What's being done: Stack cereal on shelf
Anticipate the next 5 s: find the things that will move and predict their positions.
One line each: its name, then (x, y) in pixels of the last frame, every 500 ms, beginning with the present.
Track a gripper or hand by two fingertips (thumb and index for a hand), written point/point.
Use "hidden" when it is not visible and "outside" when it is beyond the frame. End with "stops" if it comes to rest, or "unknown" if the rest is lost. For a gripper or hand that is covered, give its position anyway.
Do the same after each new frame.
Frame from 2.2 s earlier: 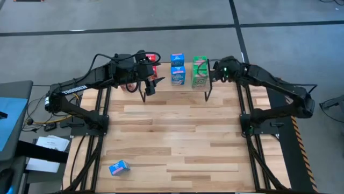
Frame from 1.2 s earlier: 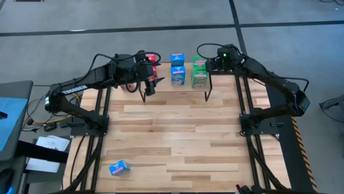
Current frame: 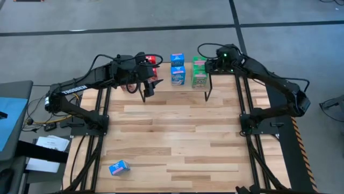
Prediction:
robot's left gripper: (160, 66)/(163, 79) (153, 71)/(157, 82) (146, 80)/(149, 91) (144, 91)/(143, 102) (143, 102)/(139, 114) (144, 107)/(139, 119) (146, 107)/(142, 119) (143, 118)/(136, 131) (129, 128)/(128, 139) (119, 133)/(121, 143) (117, 144)/(120, 155)
robot's right gripper: (206, 62)/(213, 61) (211, 59)/(218, 57) (210, 63)/(216, 60) (207, 67)/(213, 64) (205, 71)/(210, 67) (203, 74)/(208, 71) (202, 78)/(206, 75) (202, 78)/(207, 75) (201, 79)/(205, 76) (199, 86)/(203, 82) (201, 93)/(205, 88)

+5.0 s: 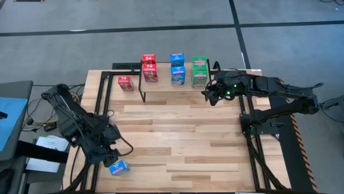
blue cereal box: (119, 168) (119, 168) (119, 168) (119, 168) (119, 168) (119, 168) (120, 168) (127, 162) (138, 149) (146, 137) (153, 125)
robot's left gripper: (117, 144)/(120, 155) (119, 153)/(122, 164) (118, 161)/(123, 172) (117, 161)/(122, 172) (117, 163)/(122, 173) (116, 166)/(121, 177) (118, 168)/(121, 175) (124, 162)/(126, 170) (136, 143)/(137, 150) (141, 132)/(141, 139) (150, 121)/(149, 128)
robot's right gripper: (201, 93)/(205, 88) (202, 94)/(207, 90) (202, 95)/(206, 90) (202, 95)/(206, 90) (202, 95)/(206, 90) (202, 95)/(206, 90) (202, 95)/(206, 90) (202, 94)/(206, 90) (201, 96)/(206, 92) (200, 99)/(203, 95) (196, 93)/(199, 89)

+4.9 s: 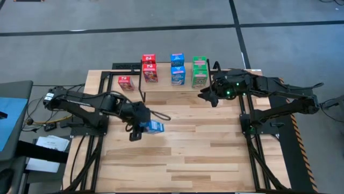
blue cereal box: (152, 127) (159, 117) (163, 111) (163, 103) (168, 101) (172, 99) (173, 97) (171, 99) (170, 105) (168, 110) (165, 111)
robot's left gripper: (148, 123)/(148, 130) (154, 114)/(154, 121) (157, 108)/(158, 115) (158, 100)/(159, 106) (162, 97)/(163, 103) (166, 95)/(166, 102) (166, 93)/(166, 101) (165, 96)/(164, 104) (164, 101)/(163, 108) (163, 106)/(162, 113) (163, 105)/(162, 112)
robot's right gripper: (197, 95)/(200, 91) (191, 91)/(193, 86) (187, 91)/(190, 86) (187, 87)/(190, 81) (186, 92)/(187, 83) (183, 87)/(183, 78) (183, 82)/(184, 74) (182, 91)/(184, 82) (180, 107)/(180, 98) (173, 112)/(173, 103) (172, 112)/(173, 103)

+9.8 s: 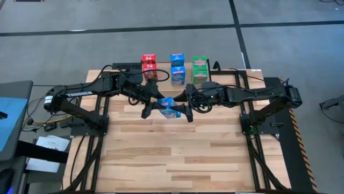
blue cereal box: (169, 108) (169, 108) (169, 108) (169, 107) (170, 103) (177, 91) (190, 82) (184, 86) (179, 89) (174, 92) (171, 90)
robot's left gripper: (167, 100)/(166, 108) (167, 100)/(166, 108) (167, 101)/(166, 108) (167, 99)/(166, 108) (162, 89)/(162, 101) (158, 88)/(158, 100) (160, 88)/(160, 100) (165, 88)/(165, 100) (166, 94)/(167, 105) (167, 100)/(168, 109) (169, 99)/(170, 109)
robot's right gripper: (170, 107)/(171, 100) (170, 106)/(171, 99) (170, 106)/(171, 99) (170, 106)/(171, 99) (171, 103)/(173, 96) (180, 90)/(182, 83) (192, 84)/(194, 76) (183, 87)/(187, 81) (180, 90)/(184, 84) (173, 91)/(177, 85) (171, 89)/(175, 83)

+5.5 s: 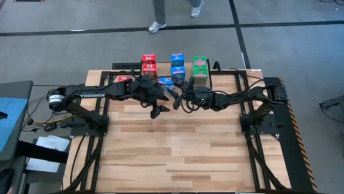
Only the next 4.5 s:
human hand: outside (63, 4)/(67, 6) (24, 16)/(28, 19) outside outside outside outside outside outside outside
robot's left gripper: (169, 100)/(170, 109) (169, 97)/(170, 107) (171, 95)/(172, 105) (171, 95)/(172, 104) stops
robot's right gripper: (167, 89)/(172, 83) (168, 88)/(172, 82) (168, 88)/(173, 82) (168, 88)/(173, 82) (168, 90)/(174, 83) (170, 92)/(176, 85) (172, 95)/(177, 87) (170, 97)/(175, 89) (169, 98)/(173, 90) (168, 97)/(172, 89)

